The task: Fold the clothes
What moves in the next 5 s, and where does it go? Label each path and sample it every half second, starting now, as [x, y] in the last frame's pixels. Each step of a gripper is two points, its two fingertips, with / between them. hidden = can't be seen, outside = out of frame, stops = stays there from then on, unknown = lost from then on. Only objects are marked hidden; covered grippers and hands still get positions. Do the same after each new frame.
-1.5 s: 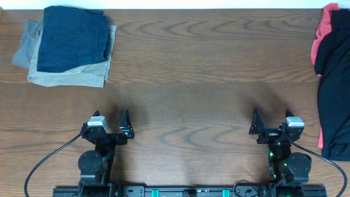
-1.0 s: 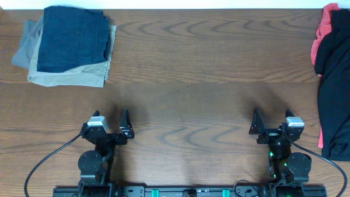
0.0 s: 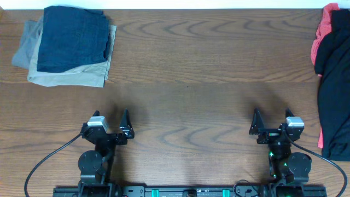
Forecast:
robot's right gripper: [256, 109]/[285, 109] [256, 109]/[285, 109] [256, 109]/[285, 109] [248, 111]/[270, 108] [255, 112]/[277, 100] [264, 80]/[295, 75] [293, 33]/[328, 37] [325, 44]/outside [328, 62]/outside [329, 63]/[339, 67] [325, 61]/[343, 68]

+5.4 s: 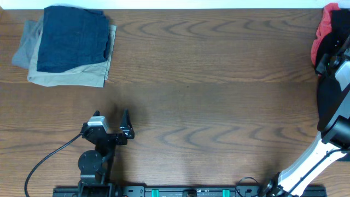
black polo shirt: [335, 85] [332, 76] [303, 66] [229, 72] [184, 79] [184, 79] [184, 79] [184, 79] [185, 81] [190, 81] [196, 80]
robot's right gripper: [330, 67]/[332, 68] [345, 55]/[345, 55] [273, 25]/[273, 25] [160, 68]/[164, 66] [188, 68]/[213, 59] [220, 102]/[245, 102] [218, 112]/[235, 113] [217, 116]/[228, 117] [227, 120]/[227, 120] [264, 101]/[264, 101] [274, 96]/[274, 96]

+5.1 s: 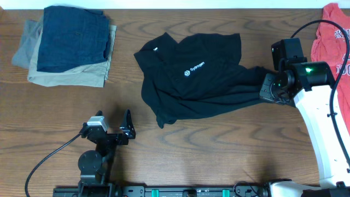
black polo shirt: [197, 80] [197, 80] [198, 79] [203, 79] [209, 79] stops
robot's left gripper: [102, 112]/[128, 110] [116, 112]/[140, 114] [125, 105]/[148, 106] [142, 113]/[161, 111] [161, 119]/[180, 115] [167, 111]/[180, 108] [176, 111]/[176, 111] [165, 96]/[166, 96] [150, 84]/[172, 82] [144, 104]/[168, 103] [143, 108]/[161, 111]
robot's right gripper: [273, 95]/[273, 95] [273, 93]/[273, 93] [279, 91]/[279, 91] [309, 92]/[309, 92] [306, 91]/[306, 91] [305, 91]/[305, 91] [304, 92]/[304, 92] [303, 89]/[303, 89] [301, 89]/[301, 89] stops

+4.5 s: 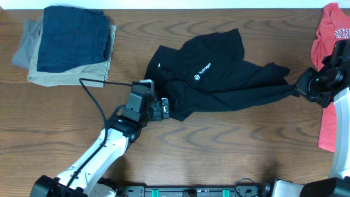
black polo shirt: [209, 78] [209, 78] [209, 78] [209, 78] [209, 78] [209, 78] [209, 78] [208, 78] [209, 79] [214, 81] [218, 83]
robot's left gripper: [144, 104]/[168, 103] [143, 108]/[161, 111] [146, 103]/[162, 106] [153, 104]/[154, 104] [145, 99]/[160, 102] [148, 100]/[160, 102] [153, 102]/[154, 102] [140, 98]/[141, 98] [123, 93]/[123, 93] [84, 82]/[85, 82] [114, 16]/[115, 16]
robot's right gripper: [300, 89]/[300, 89] [300, 91]/[300, 91] [300, 91]/[300, 91] [300, 91]/[300, 91] [300, 91]/[300, 91] [300, 91]/[300, 91] [300, 92]/[300, 92] [300, 91]/[300, 91] [302, 86]/[302, 86] [332, 65]/[332, 65] [345, 34]/[345, 34]

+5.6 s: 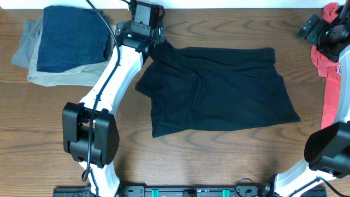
robot's left gripper: [125, 30]/[152, 28] [116, 73]/[146, 75] [131, 111]/[158, 112] [143, 130]/[169, 130] [151, 134]/[160, 134] [153, 136]/[153, 136] [150, 131]/[151, 131] [150, 131]/[151, 131] [148, 127]/[149, 127] [140, 101]/[141, 101] [140, 40]/[141, 40]
robot's right gripper: [301, 31]/[325, 49] [291, 62]/[315, 77] [280, 85]/[303, 100] [274, 97]/[297, 113] [270, 104]/[291, 119] [274, 105]/[296, 120] [278, 113]/[299, 130] [281, 122]/[289, 128] [287, 128]/[287, 128] [319, 100]/[319, 100] [297, 36]/[297, 36]

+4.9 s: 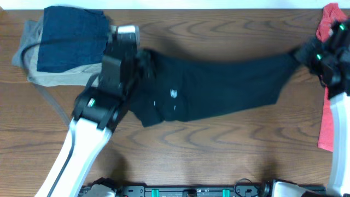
black polo shirt: [205, 86] [215, 77] [225, 67] [221, 79] [216, 90] [212, 100] [211, 103] [211, 103] [211, 103] [203, 104] [200, 104]
robot's left gripper: [142, 49]/[143, 49] outside [142, 50]/[143, 50] [144, 92]/[145, 92] [147, 118]/[148, 118] [137, 145]/[155, 148] [148, 116]/[169, 118] [135, 97]/[138, 96] [140, 103]/[142, 103] [127, 113]/[128, 113] [110, 110]/[113, 109]
robot's right gripper: [302, 44]/[302, 44] outside [323, 54]/[323, 54] [295, 87]/[295, 87] [303, 104]/[303, 104] [292, 113]/[304, 121] [291, 94]/[311, 108] [294, 92]/[302, 97] [288, 97]/[294, 102] [288, 97]/[293, 101] [288, 85]/[296, 91]

